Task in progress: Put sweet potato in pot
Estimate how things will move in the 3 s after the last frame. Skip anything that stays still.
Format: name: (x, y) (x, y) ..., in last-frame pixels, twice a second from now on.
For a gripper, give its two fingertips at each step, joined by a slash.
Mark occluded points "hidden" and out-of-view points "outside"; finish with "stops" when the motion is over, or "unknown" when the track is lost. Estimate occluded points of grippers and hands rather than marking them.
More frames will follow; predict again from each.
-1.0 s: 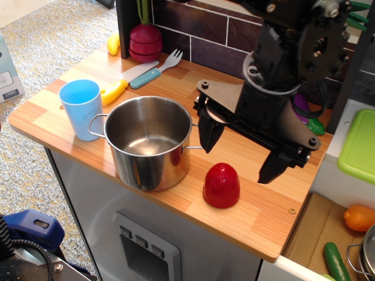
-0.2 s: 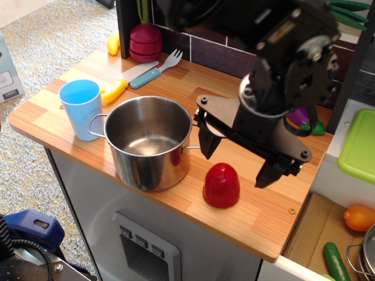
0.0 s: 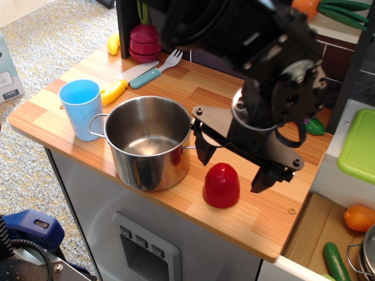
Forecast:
red sweet potato piece: (221, 186) (221, 186) (221, 186) (230, 183) (248, 151) (201, 110) (154, 68)
black robot gripper: (204, 165)/(252, 191) (198, 173)/(243, 198) (199, 183)/(242, 205) (208, 183)/(247, 203) (223, 150)/(268, 174) (177, 107)/(219, 134) (131, 65)/(171, 94)

